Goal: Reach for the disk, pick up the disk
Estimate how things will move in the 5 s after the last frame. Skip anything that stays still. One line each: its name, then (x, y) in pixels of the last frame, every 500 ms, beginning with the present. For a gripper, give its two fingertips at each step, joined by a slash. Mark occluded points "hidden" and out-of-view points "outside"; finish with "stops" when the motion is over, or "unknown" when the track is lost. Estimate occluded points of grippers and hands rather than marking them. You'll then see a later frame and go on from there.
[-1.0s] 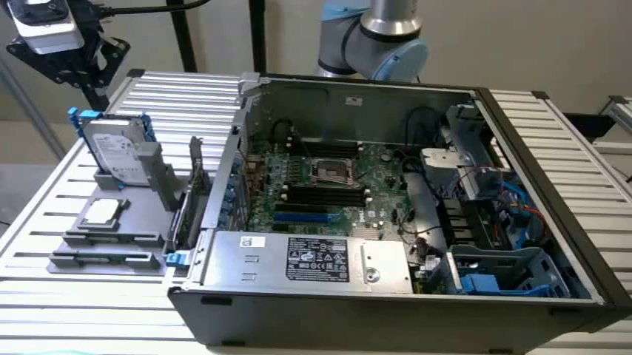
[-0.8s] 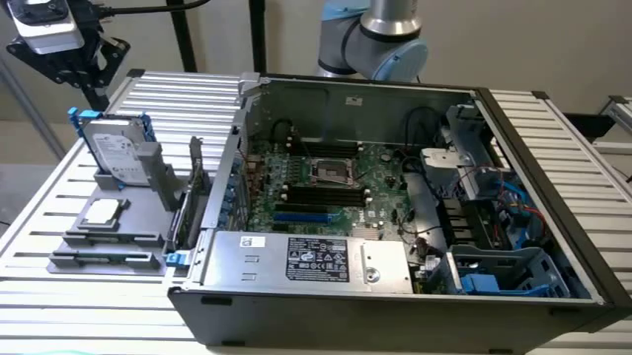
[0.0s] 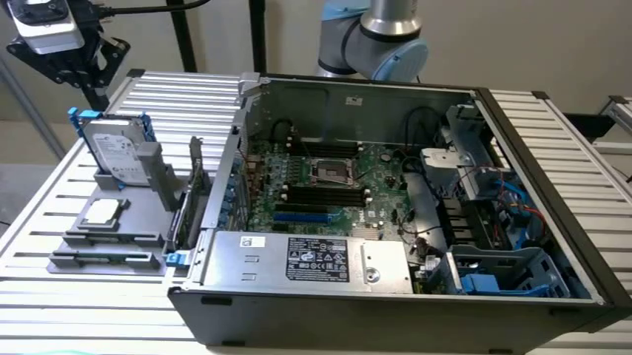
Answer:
black two-finger gripper: (100, 110)/(104, 108) (94, 105)/(98, 103) (88, 100)/(92, 98) (81, 95)/(86, 93) (75, 90)/(80, 88) stops

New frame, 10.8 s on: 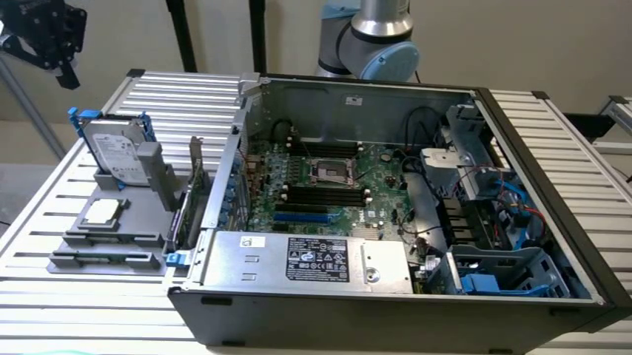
black two-finger gripper: (71, 88)/(75, 87) (71, 88)/(75, 87) (70, 88)/(74, 86) (70, 88)/(74, 86) (70, 89)/(75, 85) (70, 91)/(76, 85) (67, 93)/(79, 81) (65, 96)/(82, 79) (64, 98)/(84, 79) (68, 104)/(87, 84) (72, 110)/(91, 90)

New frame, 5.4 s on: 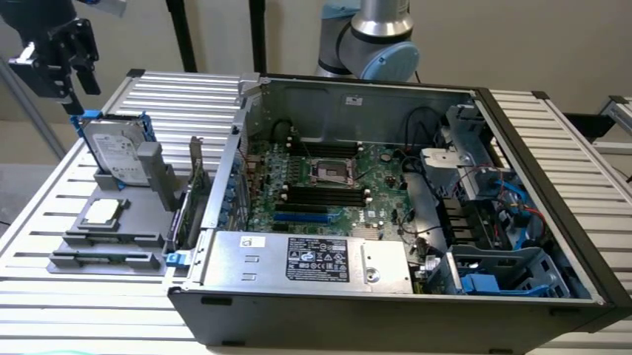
black two-finger gripper: (75, 114)/(94, 94) (78, 119)/(96, 98) (80, 123)/(98, 103) (83, 128)/(100, 107) (86, 133)/(103, 113) (88, 138)/(105, 118) (90, 142)/(106, 122) stops

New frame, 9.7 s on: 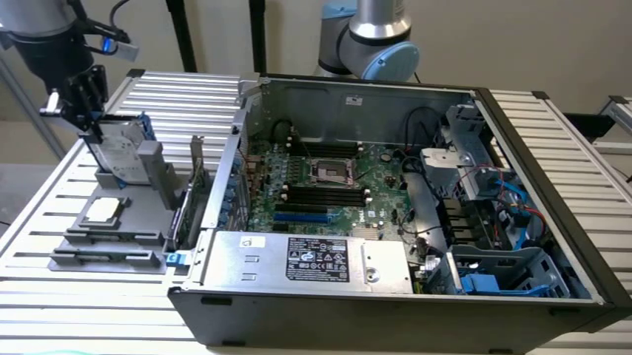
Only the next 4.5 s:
hard disk in blue caddy: (120, 148) (120, 148) (120, 148) (120, 148) (119, 146) (117, 139) (115, 130) (113, 119) (112, 106) (112, 93)
black two-finger gripper: (95, 143)/(102, 134) (95, 144)/(102, 135) (95, 144)/(102, 135) (95, 144)/(102, 135) (93, 141)/(100, 132) (89, 133)/(96, 124) (83, 122)/(90, 113) (77, 109)/(84, 100) (74, 96)/(81, 87) (74, 82)/(81, 73)

